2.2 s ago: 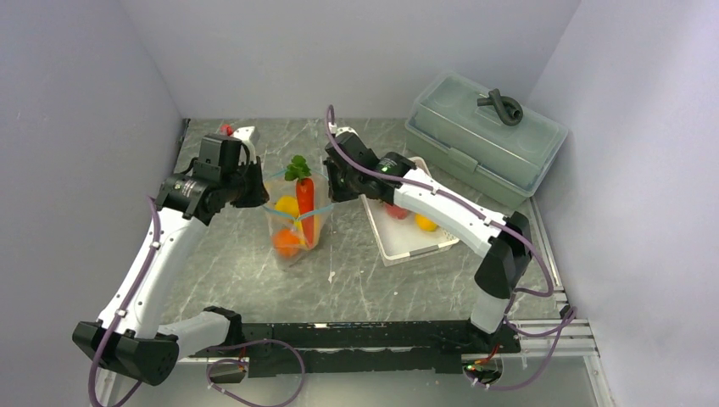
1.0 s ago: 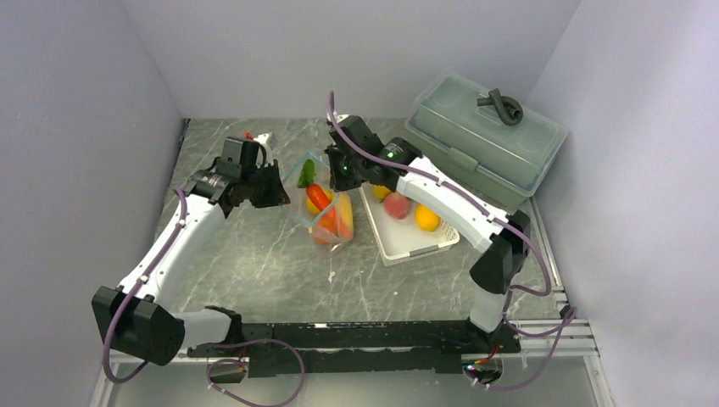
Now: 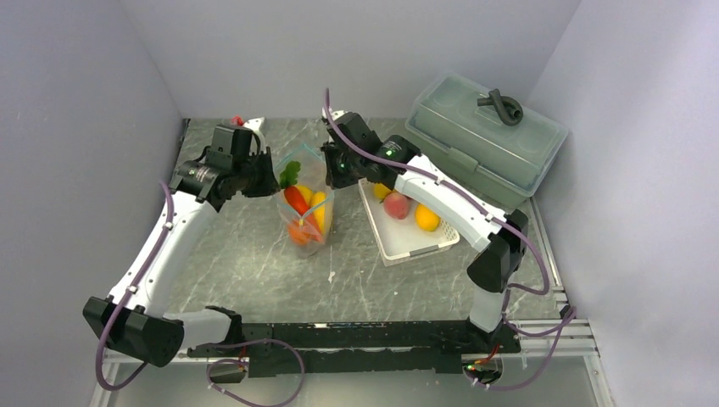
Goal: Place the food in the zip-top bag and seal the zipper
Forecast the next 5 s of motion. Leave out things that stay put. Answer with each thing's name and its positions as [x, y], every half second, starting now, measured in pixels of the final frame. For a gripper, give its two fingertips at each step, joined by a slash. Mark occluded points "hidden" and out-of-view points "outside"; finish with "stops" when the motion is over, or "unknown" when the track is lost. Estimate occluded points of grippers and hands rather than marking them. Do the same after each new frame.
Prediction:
orange fruit: [300, 233] [288, 237] stops
elongated yellow fruit: [313, 208] [306, 216] stops
pink peach: [397, 206] [397, 206] [397, 206] [397, 206] [397, 206] [397, 206] [397, 206] [398, 206] [400, 192] [379, 184] [348, 180]
robot's right gripper: [329, 182]/[329, 181] [335, 188]/[337, 187] [331, 188]/[351, 184] [364, 165]/[390, 163] [389, 191]/[417, 190] [383, 203]/[411, 201] [383, 204]/[410, 203] [390, 203]/[408, 203] [391, 189]/[411, 190] [383, 173]/[404, 173] [344, 181]/[362, 174]

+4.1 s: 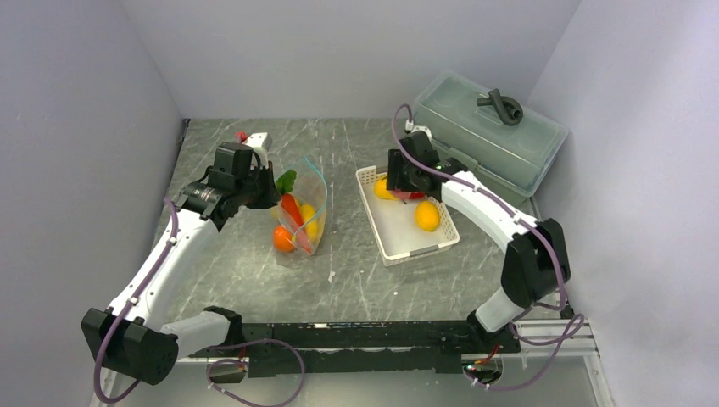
pink peach: [401, 187] [370, 183] [339, 179] [308, 175] [307, 181] [308, 185] [313, 213] stops
robot's right gripper: [391, 183]/[412, 184] [377, 172]/[397, 172] [331, 181]/[349, 172] [303, 180]/[321, 169] [295, 184]/[314, 174] [298, 188]/[317, 178] [295, 189]/[322, 176] [297, 187]/[325, 174] [315, 171]/[345, 159] [372, 176]/[402, 169] [403, 193]/[432, 190]

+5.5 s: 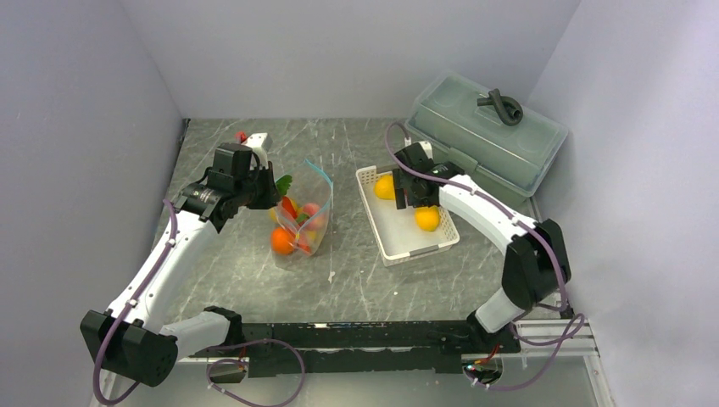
clear zip-top bag: [302, 215] [302, 215] [302, 215] [302, 215] [302, 215] [302, 215] [302, 215] [302, 215] [302, 217] [305, 217] [318, 210]
yellow lemon: [427, 217] [427, 217] [427, 217] [427, 208] [407, 186] [353, 163] [314, 176] [302, 200] [303, 215] [305, 233] [321, 229]
robot's right gripper: [407, 203]/[435, 200] [413, 215]/[439, 211] [417, 216]/[438, 212] [418, 206]/[437, 204] [399, 183]/[420, 182] [346, 162]/[366, 158] [303, 180]/[322, 172] [295, 201]/[313, 193] [294, 220]/[311, 213] [294, 235]/[311, 227] [292, 225]/[317, 213]

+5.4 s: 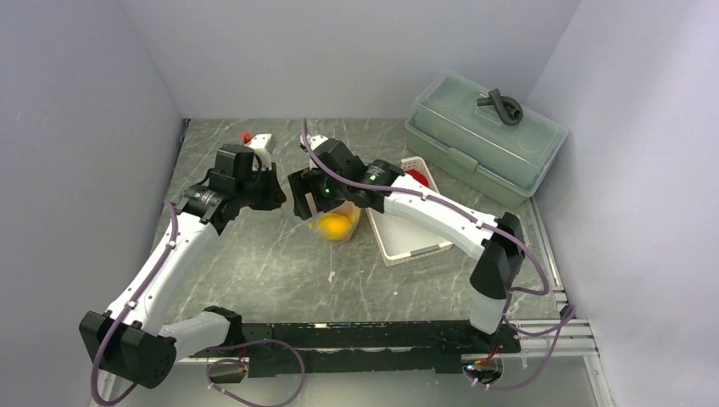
clear zip-top bag: [329, 205] [325, 206] [320, 207] [317, 207] [313, 207] [306, 211] stops
carrot with green leaves: hidden [313, 202] [310, 202] [306, 201] [302, 202] [295, 206] stops
orange fruit: hidden hidden [313, 232] [311, 232] [303, 233] [288, 236] [279, 237] stops
elongated yellow fruit: hidden hidden hidden [309, 203] [306, 203] [299, 209] [294, 212] stops
pink peach: [342, 209] [339, 210] [335, 210] [331, 209] [326, 206] [318, 210] [312, 214] stops
yellow lemon: [334, 226] [328, 231] [322, 233] [320, 232] [317, 232] [306, 237] [299, 239] stops
yellow pear: hidden hidden hidden hidden [388, 189] [388, 189] [388, 189] [388, 189] [388, 189] [384, 187] [371, 177]
robot's right gripper: [297, 211]/[324, 199] [292, 217]/[317, 205] [290, 223]/[308, 209] [288, 212]/[303, 192] [322, 182]/[346, 167] [371, 167]/[397, 162] [375, 180]/[398, 176] [373, 183]/[399, 180] [373, 188]/[398, 185] [378, 189]/[397, 187] [375, 171]/[396, 168]

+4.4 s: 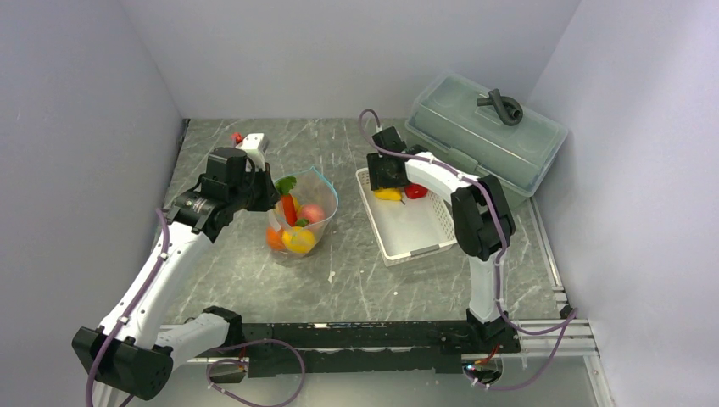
yellow pear: [388, 189] [374, 179] [361, 170] [340, 177] [319, 197] [308, 202] [301, 201] [295, 200] [293, 202] [306, 220] [308, 220]
robot's right gripper: [377, 188]/[395, 186] [379, 176]/[400, 174] [357, 170]/[377, 162] [338, 187]/[350, 169] [321, 211]/[323, 188] [304, 206]/[305, 185] [300, 206]/[304, 191] [294, 206]/[300, 197] [289, 205]/[297, 196] [287, 207]/[300, 194] [294, 202]/[311, 187]

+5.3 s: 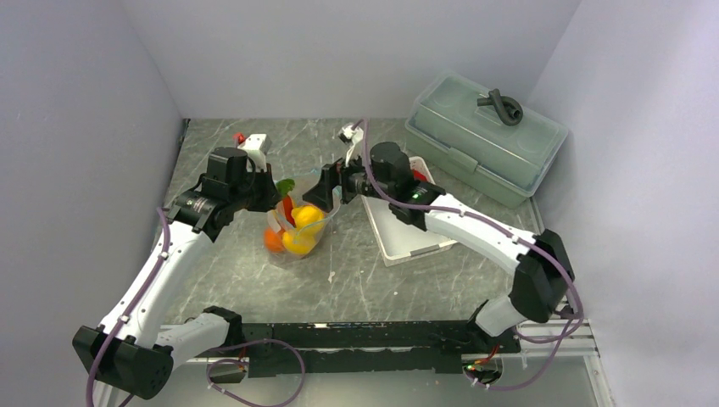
red bell pepper: [415, 184] [415, 184] [415, 184] [415, 184] [415, 184] [413, 185] [412, 185] [406, 179] [393, 170] [359, 176] [334, 183]
robot's right gripper: [304, 196]/[325, 179] [349, 176]/[380, 168] [386, 175]/[418, 171] [394, 181]/[422, 177] [401, 182]/[428, 178] [401, 183]/[427, 180] [400, 186]/[424, 183] [401, 185]/[422, 182] [384, 169]/[407, 164] [353, 179]/[374, 169] [327, 190]/[345, 177]

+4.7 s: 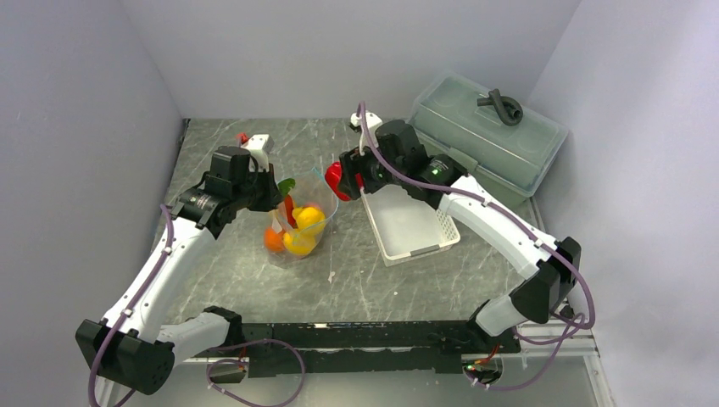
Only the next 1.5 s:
red bell pepper: [342, 180] [326, 186] [311, 192] [298, 198]
robot's right gripper: [340, 186]/[360, 174] [311, 194]/[329, 181] [298, 205]/[317, 194] [292, 200]/[313, 194]

